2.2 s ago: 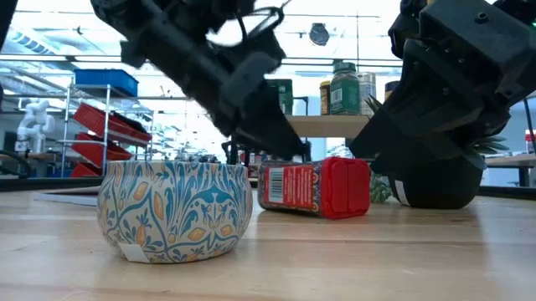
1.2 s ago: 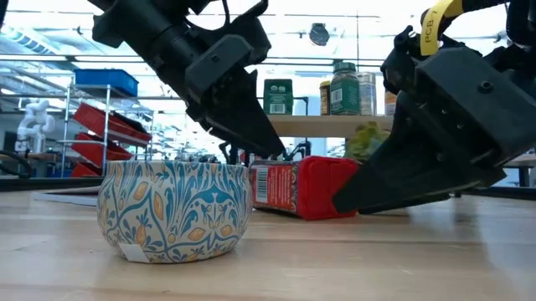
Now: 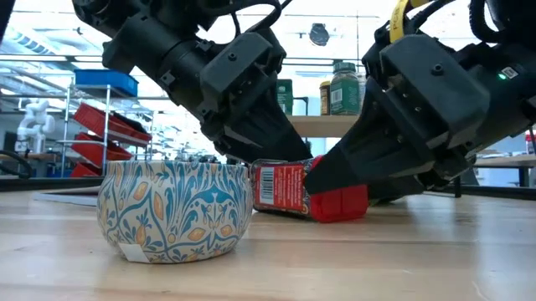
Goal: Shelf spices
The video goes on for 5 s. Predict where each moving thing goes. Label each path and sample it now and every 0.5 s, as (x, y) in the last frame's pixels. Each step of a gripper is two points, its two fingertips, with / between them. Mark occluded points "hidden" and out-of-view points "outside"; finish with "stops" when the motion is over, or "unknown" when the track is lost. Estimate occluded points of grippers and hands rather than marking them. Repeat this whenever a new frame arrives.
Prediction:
smoked paprika tin with red lid: (309, 189) (307, 188) (305, 182) (303, 176) (304, 176) (304, 176) (304, 176) (304, 176) (304, 176) (305, 176) (303, 156)
robot's left gripper: (287, 192)/(300, 188) (290, 182)/(303, 176) (282, 172)/(290, 166) (270, 184)/(274, 183) (262, 188)/(264, 191) (265, 124)/(256, 125) (298, 98)/(276, 87) (321, 129)/(292, 117) (320, 172)/(288, 166) (322, 185)/(300, 185) (320, 167)/(300, 167)
robot's right gripper: (297, 204)/(325, 213) (304, 210)/(327, 214) (317, 180)/(334, 187) (326, 156)/(338, 168) (341, 170)/(351, 178) (351, 178)/(358, 186) (384, 192)/(383, 200) (396, 197)/(391, 205) stops

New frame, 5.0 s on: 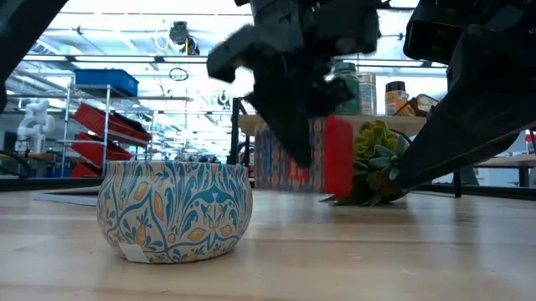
smoked paprika tin with red lid: (303, 156) (307, 64) (321, 16) (345, 0) hidden hidden hidden hidden hidden hidden hidden
robot's left gripper: (320, 167)/(300, 167) (318, 73)/(307, 70) (331, 10)/(333, 9) outside outside outside outside outside outside outside outside
robot's right gripper: (394, 196)/(392, 206) (397, 200)/(395, 208) (411, 198)/(405, 206) (396, 75)/(397, 102) outside outside outside outside outside outside outside

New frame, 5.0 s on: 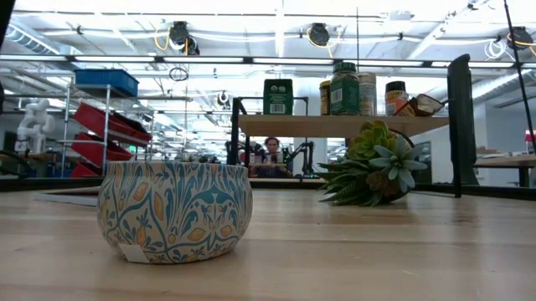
smoked paprika tin with red lid: hidden hidden (292, 30) (296, 51) (301, 73) (307, 90) (310, 97) (310, 98) (309, 98) (307, 97) (305, 95)
robot's right gripper: outside (311, 25)/(325, 35) (276, 48)/(292, 50) (288, 83)/(304, 87) (291, 88)/(307, 91) (296, 101)/(311, 103) (299, 110)/(313, 112) (300, 117)/(314, 119) (294, 116)/(318, 119) (292, 112)/(317, 115) (292, 102)/(317, 105)

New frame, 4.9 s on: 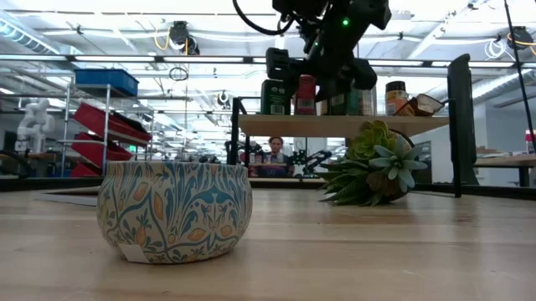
brown and orange spice pouch: (420, 106) (420, 106) (420, 106) (420, 106) (420, 106) (420, 106) (420, 106) (422, 106) (410, 83) (389, 43) (367, 21)
robot's left gripper: outside outside outside (223, 4)/outside (283, 22)/(273, 0) (306, 32)/(299, 10) (306, 31)/(299, 8) (315, 30)/(312, 8) (326, 2)/outside outside (336, 3)/outside
robot's right gripper: (290, 106)/(316, 110) (297, 80)/(323, 85) (346, 67)/(367, 67) (421, 71)/(432, 68) (414, 84)/(418, 80) (419, 112)/(421, 107) (419, 132)/(423, 125) (419, 127)/(422, 124) (425, 120)/(426, 118) (400, 68)/(401, 66) (370, 39)/(370, 37)

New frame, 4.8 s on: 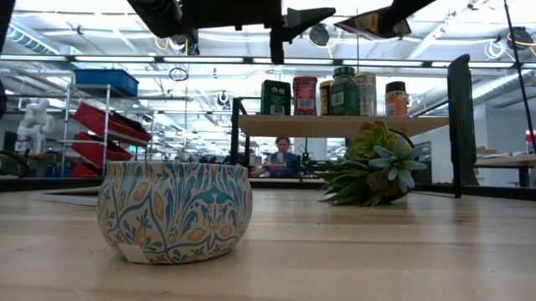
brown and orange spice pouch: (374, 24) (356, 15) (368, 7) (368, 0) (368, 0) (368, 0) (365, 0) (360, 0) (357, 0) (349, 1) hidden
robot's left gripper: (337, 9)/outside (330, 12)/outside (323, 7)/outside (319, 21)/outside (323, 8)/outside outside (326, 1)/outside outside outside outside outside
robot's right gripper: (381, 42)/(382, 41) (358, 33)/(358, 31) (373, 26)/(373, 23) (370, 15)/(370, 12) (369, 13)/(369, 10) (369, 13)/(369, 9) (360, 10)/(360, 7) (357, 11)/(357, 8) (359, 13)/(360, 7) outside outside

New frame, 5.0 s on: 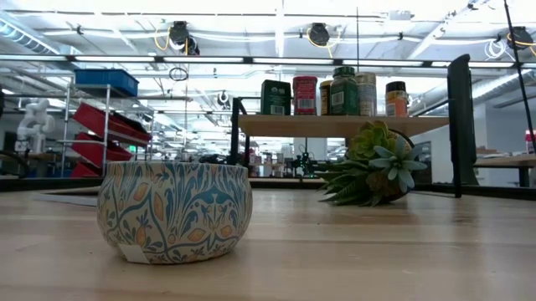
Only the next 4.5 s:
brown and orange spice pouch: hidden hidden hidden hidden hidden (333, 66) (290, 173) (273, 189) stops
robot's left gripper: outside outside outside outside outside outside outside (268, 66)/(253, 49) (219, 140)/(201, 131) (201, 190)/(187, 191)
robot's right gripper: outside outside outside outside outside outside outside outside/(346, 4) (285, 124)/(280, 120) (242, 190)/(237, 178)

